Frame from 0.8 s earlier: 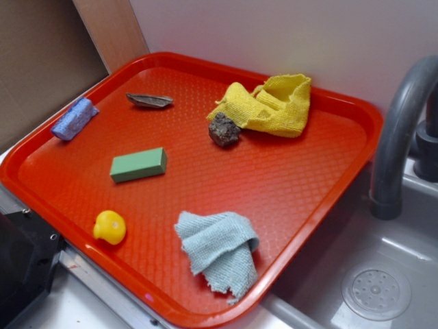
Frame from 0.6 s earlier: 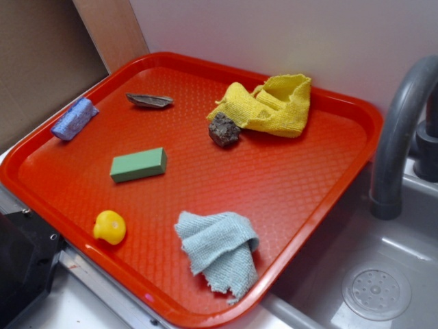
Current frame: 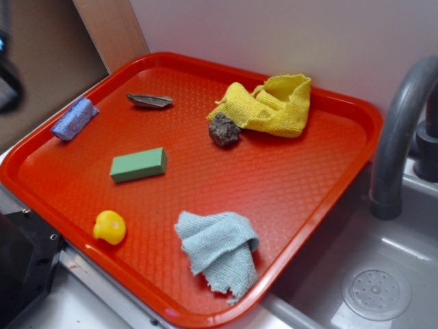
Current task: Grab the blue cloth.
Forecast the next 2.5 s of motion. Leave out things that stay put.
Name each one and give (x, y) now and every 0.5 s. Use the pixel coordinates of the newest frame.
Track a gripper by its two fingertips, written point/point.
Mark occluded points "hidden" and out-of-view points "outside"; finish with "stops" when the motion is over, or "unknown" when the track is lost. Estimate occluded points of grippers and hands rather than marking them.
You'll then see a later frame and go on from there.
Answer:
light blue cloth: (219, 252) (219, 252) (219, 252) (228, 252) (264, 247) (240, 225)
robot's right gripper: (12, 58)/(19, 92) (174, 183)/(146, 248) (185, 194)/(142, 252) (226, 222)/(196, 281) (263, 242)/(243, 298) (229, 215)/(224, 247)

